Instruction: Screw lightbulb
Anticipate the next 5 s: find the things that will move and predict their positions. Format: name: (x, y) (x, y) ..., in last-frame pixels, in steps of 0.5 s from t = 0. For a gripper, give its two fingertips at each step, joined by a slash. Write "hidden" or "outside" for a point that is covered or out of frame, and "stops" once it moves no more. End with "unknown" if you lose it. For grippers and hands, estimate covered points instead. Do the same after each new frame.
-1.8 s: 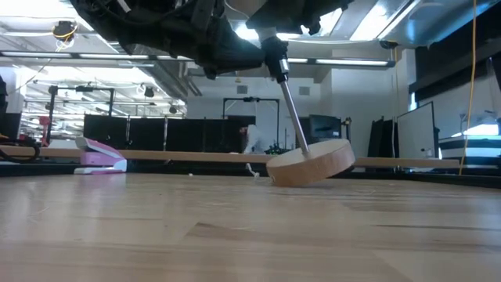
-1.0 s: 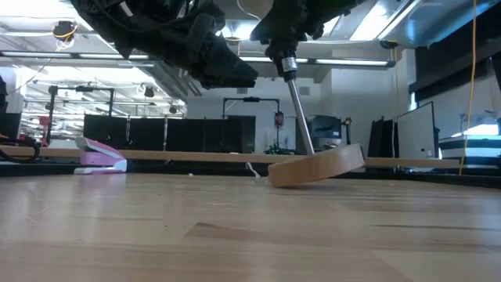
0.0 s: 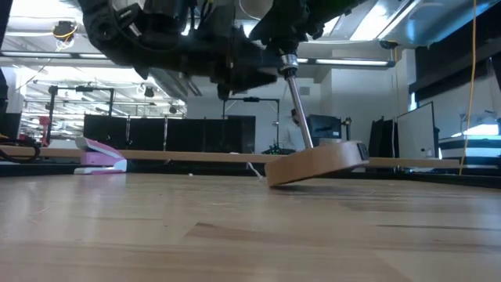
lamp with round wooden base: (308, 139) (307, 139) (299, 133) (288, 123) (277, 113) (265, 93) (257, 86) (261, 101) (259, 107) (255, 103) (256, 95)
robot's left gripper: (277, 78)/(282, 65) (299, 76)/(306, 64) (300, 73)/(304, 66) (292, 63)/(295, 56) (281, 48)/(284, 40) (279, 9)/outside (276, 2)/outside (276, 19)/(270, 8) (270, 39)/(274, 33) (269, 33)/(273, 27) (274, 13)/(272, 5)
robot's right gripper: (249, 39)/(262, 44) (249, 39)/(261, 44) (249, 38)/(261, 43) (246, 24)/(259, 36) outside/(270, 10) outside outside outside outside outside/(253, 2) outside

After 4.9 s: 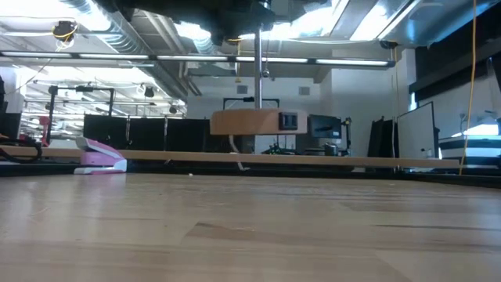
lamp with round wooden base: (258, 96) (244, 94) (242, 95) (248, 99) (249, 107) (246, 98) (244, 90) (233, 86) (240, 97) (245, 106) (242, 107)
robot's left gripper: (272, 24)/(274, 18) outside (267, 7)/outside (268, 22)/(264, 11) (263, 41)/(267, 36) (261, 35)/(265, 30) (267, 7)/outside outside (267, 21)/(263, 10) (261, 47)/(264, 42) (261, 48)/(264, 43)
robot's right gripper: outside outside outside outside outside/(249, 1) outside outside outside outside (241, 1)/(247, 10) outside/(255, 16)

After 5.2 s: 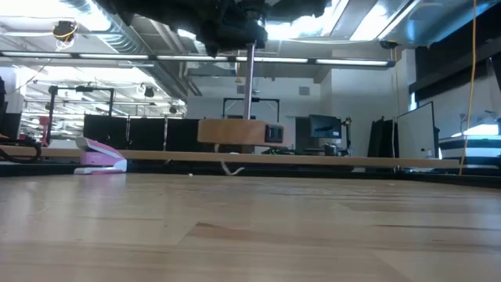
lamp with round wooden base: (245, 106) (246, 99) (254, 109) (251, 112) (250, 119) (249, 138) (247, 144) stops
white lightbulb: hidden hidden hidden hidden (256, 1) (254, 4) (251, 9) stops
robot's left gripper: (265, 42)/(267, 36) (268, 16)/(261, 5) (271, 31)/(267, 21) (265, 52)/(269, 48) (265, 52)/(269, 48) (268, 83)/(271, 80) (266, 96)/(272, 92) (250, 95)/(255, 90) (250, 92)/(256, 85) (250, 81)/(256, 71) (252, 81)/(258, 70)
robot's right gripper: outside/(269, 13) outside outside outside/(253, 3) outside/(275, 11) (289, 30)/(293, 47) (289, 40)/(295, 53) (289, 47)/(294, 58) (287, 51)/(293, 61) (287, 51)/(293, 61) (285, 47)/(291, 58)

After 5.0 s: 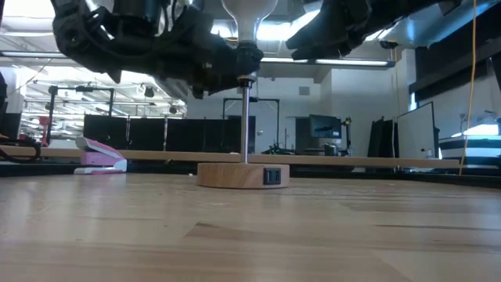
lamp with round wooden base: (244, 144) (244, 144) (244, 144) (246, 144) (245, 140) (244, 120) (237, 110) (241, 122) (234, 132) (229, 131) (261, 122)
white lightbulb: (249, 9) (249, 9) (248, 9) (248, 9) (247, 9) hidden hidden (254, 3) (249, 11) (254, 13) (244, 0)
robot's left gripper: (252, 81)/(258, 70) (257, 77)/(261, 71) (257, 77)/(262, 70) (257, 76)/(262, 70) (257, 77)/(262, 71) (262, 39)/(261, 27) (266, 16)/outside (268, 38)/(267, 24) (249, 74)/(257, 69) (249, 74)/(256, 69) (264, 48)/(265, 38)
robot's right gripper: (285, 47)/(291, 58) (280, 59)/(288, 67) (262, 14)/(277, 39) (230, 16)/(246, 33) (234, 27)/(241, 35) outside outside outside/(260, 13) (243, 21)/(258, 39) (237, 31)/(250, 43) outside/(232, 0)

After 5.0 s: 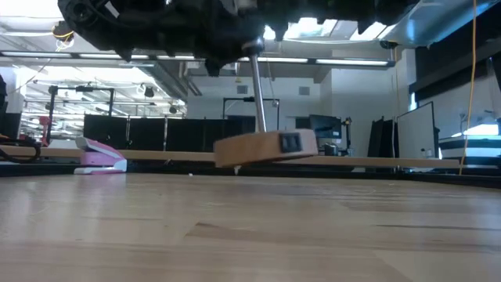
lamp with round wooden base: (261, 122) (252, 125) (243, 127) (233, 129) (233, 129) (233, 130) (239, 109) (203, 94) (216, 100) (222, 105) (219, 105)
white lightbulb: (244, 0) (244, 3) (244, 7) (244, 10) (244, 10) (247, 11) hidden hidden hidden (252, 1) (248, 2)
robot's left gripper: (264, 48)/(265, 38) (264, 24)/(258, 10) (262, 53)/(264, 44) (245, 73)/(253, 68) (246, 72)/(253, 67) (247, 72)/(254, 67) (258, 38)/(259, 28) (256, 9)/outside (259, 27)/(258, 15) (241, 56)/(248, 53) (235, 57)/(243, 55)
robot's right gripper: outside/(232, 0) outside (263, 3)/(268, 28) (241, 20)/(258, 38) (233, 17)/(248, 34) (228, 25)/(238, 36) outside outside outside/(252, 12) (267, 9)/(280, 30) (225, 7)/(245, 28)

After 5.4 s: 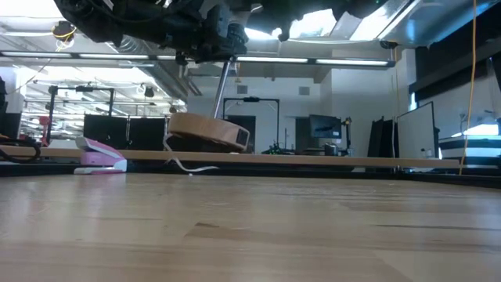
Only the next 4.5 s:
lamp with round wooden base: (216, 106) (215, 91) (217, 79) (225, 85) (228, 90) (229, 92) (226, 92) (224, 89) (226, 88) (231, 93)
robot's left gripper: (238, 54)/(245, 51) (249, 41)/(254, 35) outside (256, 16)/(253, 3) (256, 17)/(253, 5) (256, 17)/(253, 4) (256, 16)/(253, 3) (256, 12)/outside (256, 11)/outside (252, 34)/(255, 26)
robot's right gripper: (221, 6)/(237, 22) outside/(225, 1) outside outside outside outside outside outside outside outside/(282, 15)

